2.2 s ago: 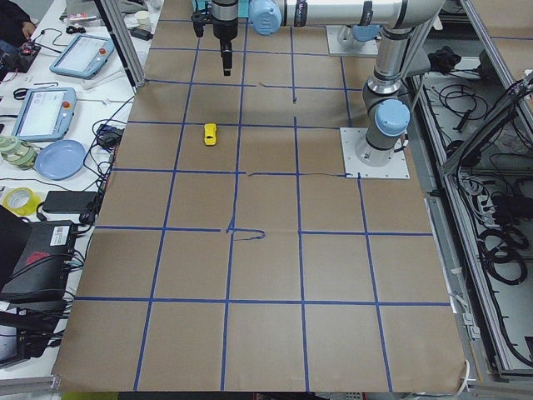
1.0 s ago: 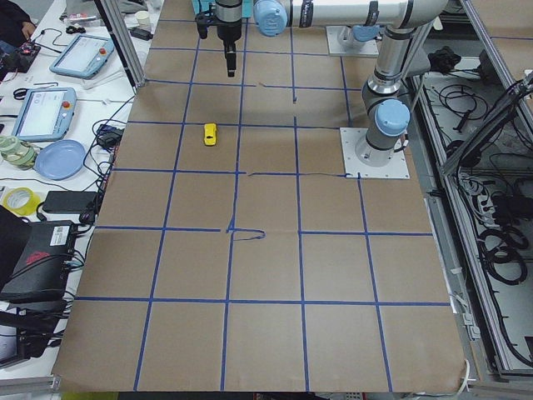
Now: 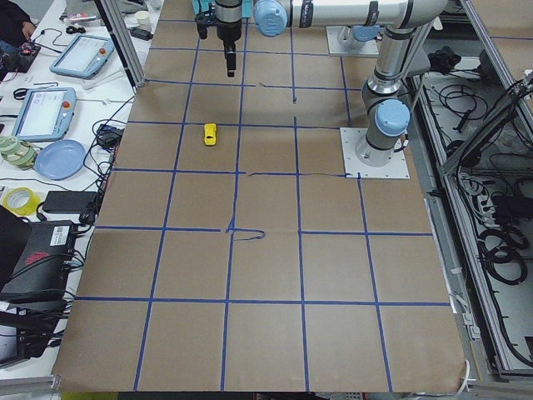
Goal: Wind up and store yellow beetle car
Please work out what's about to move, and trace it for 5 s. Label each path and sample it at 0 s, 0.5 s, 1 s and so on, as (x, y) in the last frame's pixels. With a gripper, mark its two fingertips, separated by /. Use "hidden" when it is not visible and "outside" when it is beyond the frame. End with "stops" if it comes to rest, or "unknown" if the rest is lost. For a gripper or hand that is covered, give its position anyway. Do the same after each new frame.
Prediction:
yellow beetle toy car: (210, 134) (210, 134) (210, 134) (210, 134) (210, 134) (210, 134) (209, 134) (207, 133) (206, 133) (206, 123) (205, 118)
robot's left gripper: (231, 77)/(228, 60) (231, 77)/(228, 60) (228, 78)/(224, 61) (224, 89)/(207, 75) (220, 111)/(198, 104) (220, 125)/(198, 123) (220, 132)/(199, 131) (221, 134)/(201, 134) (212, 134)/(202, 133) (208, 119)/(198, 119) (211, 115)/(202, 114)

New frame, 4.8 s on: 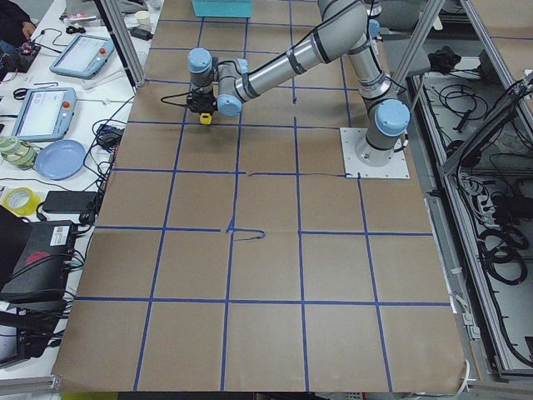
yellow beetle toy car: (206, 115) (204, 123) (202, 132) (201, 140) (200, 154) (199, 168) (212, 129) (229, 76) hidden hidden hidden
robot's left gripper: (211, 114)/(201, 114) (211, 118)/(201, 117) (208, 129)/(198, 128) (206, 141)/(196, 140) (205, 155)/(195, 153) (205, 171)/(195, 169) (209, 173)/(191, 170) (205, 162)/(183, 157) (199, 131)/(180, 119) (204, 99)/(194, 84) (210, 79)/(206, 63)

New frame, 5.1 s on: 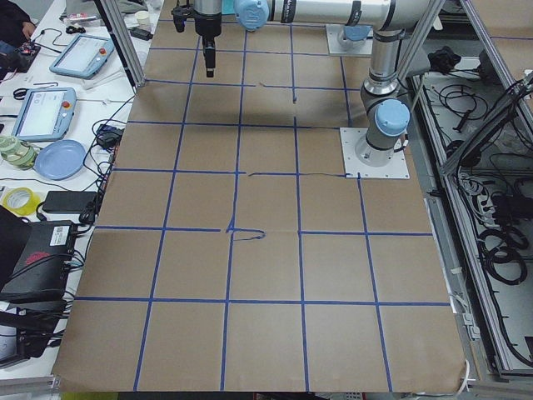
robot's left gripper: (211, 78)/(209, 63) (217, 78)/(220, 63) (224, 73)/(226, 57) (226, 69)/(229, 52) (229, 67)/(232, 50) (231, 72)/(233, 55) (236, 73)/(238, 56) stops
robot's right gripper: outside outside (254, 18)/(238, 17) (256, 21)/(242, 22) (256, 23)/(246, 23) (250, 11)/(242, 10) outside outside outside outside outside

